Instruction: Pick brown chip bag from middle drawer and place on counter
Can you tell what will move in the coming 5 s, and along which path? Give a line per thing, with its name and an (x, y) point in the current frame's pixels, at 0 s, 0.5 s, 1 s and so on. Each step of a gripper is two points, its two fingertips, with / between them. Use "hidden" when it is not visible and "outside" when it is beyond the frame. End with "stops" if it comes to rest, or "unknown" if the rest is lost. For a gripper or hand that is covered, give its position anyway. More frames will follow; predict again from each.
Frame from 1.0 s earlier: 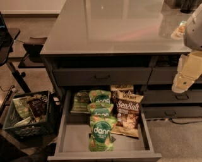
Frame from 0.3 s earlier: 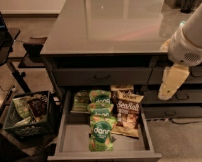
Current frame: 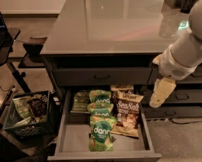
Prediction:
robot gripper: (153, 106)/(154, 61) (149, 108)/(148, 66) (147, 107)/(146, 66) (144, 114)/(144, 75) (140, 119)/(140, 85) (137, 121)/(137, 90) (136, 121)/(136, 90) (134, 118)/(135, 90) (132, 117)/(134, 90) (131, 117)/(133, 91) (130, 117)/(132, 92)

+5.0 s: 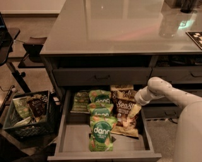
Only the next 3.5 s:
brown Sea Salt chip bag: (127, 114) (127, 116) (126, 118) (126, 120) (127, 121) (129, 122) (133, 121) (135, 120)
robot gripper: (130, 117)/(132, 92) (130, 114)/(132, 96) (129, 111)/(131, 100) (129, 109)/(130, 103) (129, 110)/(130, 104) (131, 110)/(132, 106) (139, 111)/(138, 107) (144, 112)/(143, 108)

